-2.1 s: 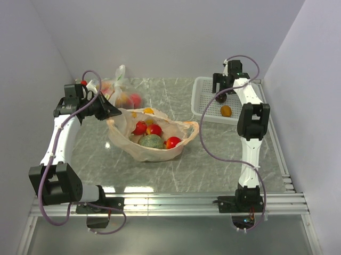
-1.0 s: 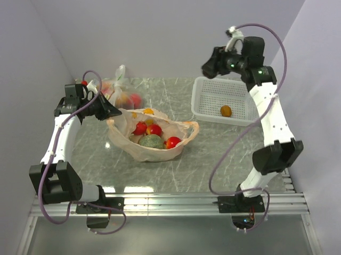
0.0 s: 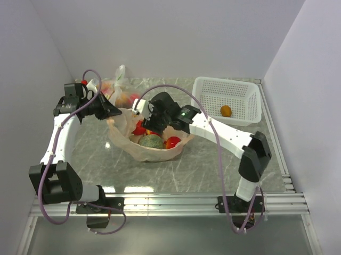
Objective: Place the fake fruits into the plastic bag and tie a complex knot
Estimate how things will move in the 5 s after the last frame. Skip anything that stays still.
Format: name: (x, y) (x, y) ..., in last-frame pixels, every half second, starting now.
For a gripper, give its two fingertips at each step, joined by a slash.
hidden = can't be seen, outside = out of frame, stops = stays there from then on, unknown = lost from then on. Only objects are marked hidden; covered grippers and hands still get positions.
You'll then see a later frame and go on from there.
dark purple fake fruit: (153, 126) (163, 131) (163, 131) stops
orange-brown fake fruit: (226, 111) (226, 111) (226, 111) (226, 111) (226, 111) (228, 106) (206, 85) (159, 101) (144, 123) hidden (148, 122)
robot's left gripper: (121, 112)/(121, 112) (121, 111)/(121, 111) (122, 111)/(122, 111) (122, 110)/(122, 110) (122, 111)/(122, 111) (122, 111)/(122, 111) (123, 111)/(123, 111) (123, 110)/(123, 110) (124, 109)/(124, 109) (118, 107)/(128, 103) (104, 113)/(120, 116)
robot's right gripper: (152, 128)/(156, 116) (154, 123)/(162, 105) (214, 81)/(230, 79) (225, 105)/(240, 103) (220, 114)/(233, 111) (223, 109)/(231, 108) (199, 81)/(208, 75) (151, 112)/(156, 101) (142, 133)/(148, 119) (158, 123)/(168, 105) (195, 132)/(208, 123)

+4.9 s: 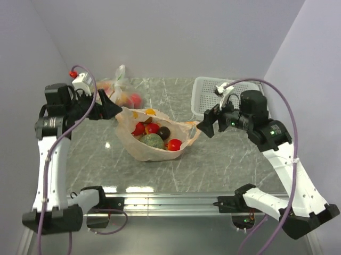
peach plastic bag: (155, 135) (155, 135) (155, 135) (158, 131) (162, 132) (165, 134) (168, 136) (168, 139) (169, 139) (170, 140) (171, 140)
orange-brown fake fruit: (148, 122) (148, 122) (148, 122) (148, 122) hidden hidden hidden (162, 133) hidden hidden hidden
robot's left gripper: (107, 108)/(122, 108) (105, 129)/(121, 132) (114, 124)/(126, 129) (128, 126)/(128, 126) (118, 109)/(118, 109) (119, 112)/(122, 113) (125, 93)/(137, 110) (167, 106)/(173, 119) (179, 125)/(182, 137) (173, 123)/(176, 141) (182, 108)/(187, 124)
robot's right gripper: (197, 125)/(210, 113) (193, 131)/(203, 127) (190, 132)/(195, 129) (192, 130)/(192, 130) (217, 103)/(217, 103) (209, 113)/(209, 113) (209, 111)/(209, 111) (211, 118)/(211, 118) (213, 119)/(213, 119) (217, 121)/(217, 121) (219, 122)/(219, 122)

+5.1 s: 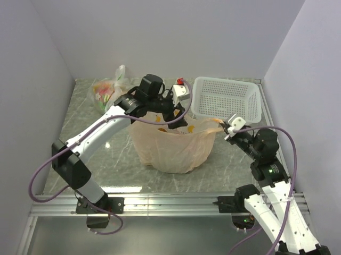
robot's left gripper: (183, 109)/(188, 124) (185, 122)/(185, 122) (183, 133)/(183, 133) (183, 135)/(184, 140) (184, 133)/(186, 139) (177, 142)/(177, 142) (173, 142)/(173, 142) stops
robot's right gripper: (219, 121)/(219, 121) (219, 116)/(219, 116) (218, 112)/(218, 112) (218, 112)/(218, 112) (217, 112)/(217, 112) (210, 116)/(210, 116) (194, 115)/(206, 104) (202, 135)/(211, 122) (190, 137)/(196, 125) (181, 130)/(183, 127) (183, 133)/(188, 130)

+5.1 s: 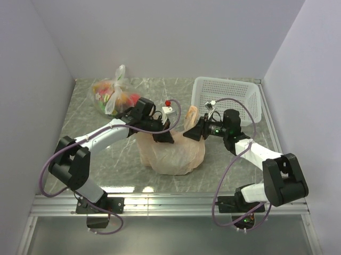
robot's left gripper: (174, 142)/(174, 142) (174, 146)/(174, 146) (142, 109)/(152, 123) (133, 130)/(142, 140) (152, 128)/(157, 137) (157, 132)/(157, 132) (142, 124)/(154, 133) (146, 129)/(163, 135) (144, 126)/(160, 131) (154, 132)/(159, 133) (158, 133)/(158, 133)
robot's right gripper: (183, 134)/(187, 131) (180, 133)/(180, 133) (178, 140)/(178, 140) (175, 142)/(175, 142) (173, 143)/(173, 143) (174, 143)/(174, 143) (174, 143)/(174, 143) (174, 144)/(174, 144) (172, 147)/(172, 147) (176, 143)/(176, 143) (177, 135)/(177, 135)

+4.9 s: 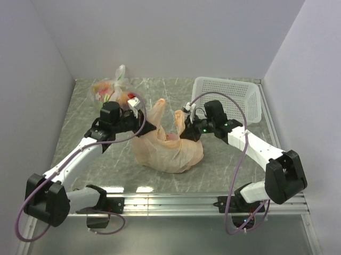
peach plastic bag: (167, 145) (168, 148) (168, 150) (168, 150) (168, 150) (168, 151) (169, 152) stops
robot's left gripper: (156, 127)/(156, 127) (164, 140)/(164, 140) (165, 139)/(165, 145) (164, 137)/(164, 137) (164, 137)/(164, 137) (173, 139)/(173, 139) (175, 139)/(175, 139) (170, 137)/(170, 142) (171, 139)/(171, 139) (176, 133)/(176, 133) (179, 137)/(179, 137)
robot's right gripper: (180, 137)/(180, 137) (173, 140)/(173, 140) (173, 141)/(173, 141) (174, 142)/(174, 142) (183, 142)/(183, 140) (175, 142)/(175, 141) (174, 145)/(174, 137) (175, 143)/(175, 143) (176, 145)/(175, 143) (176, 153)/(175, 143) (174, 146)/(174, 146)

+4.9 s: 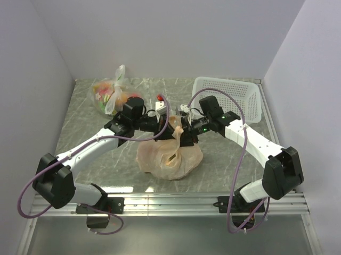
robot's left gripper: (179, 137)/(179, 137) (163, 123)/(165, 132) (165, 115)/(168, 126) (174, 123)/(174, 131) (173, 126)/(173, 126) (174, 128)/(174, 128) (174, 128)/(174, 128) (170, 122)/(170, 122) (170, 130)/(170, 130) (163, 155)/(163, 155) (168, 146)/(168, 146)
robot's right gripper: (174, 146)/(174, 143) (175, 149)/(175, 149) (176, 149)/(176, 149) (176, 151)/(176, 151) (183, 150)/(178, 136) (186, 136)/(184, 115) (175, 139)/(173, 123) (180, 141)/(180, 141) (176, 142)/(176, 142) (175, 138)/(175, 138) (174, 141)/(174, 141)

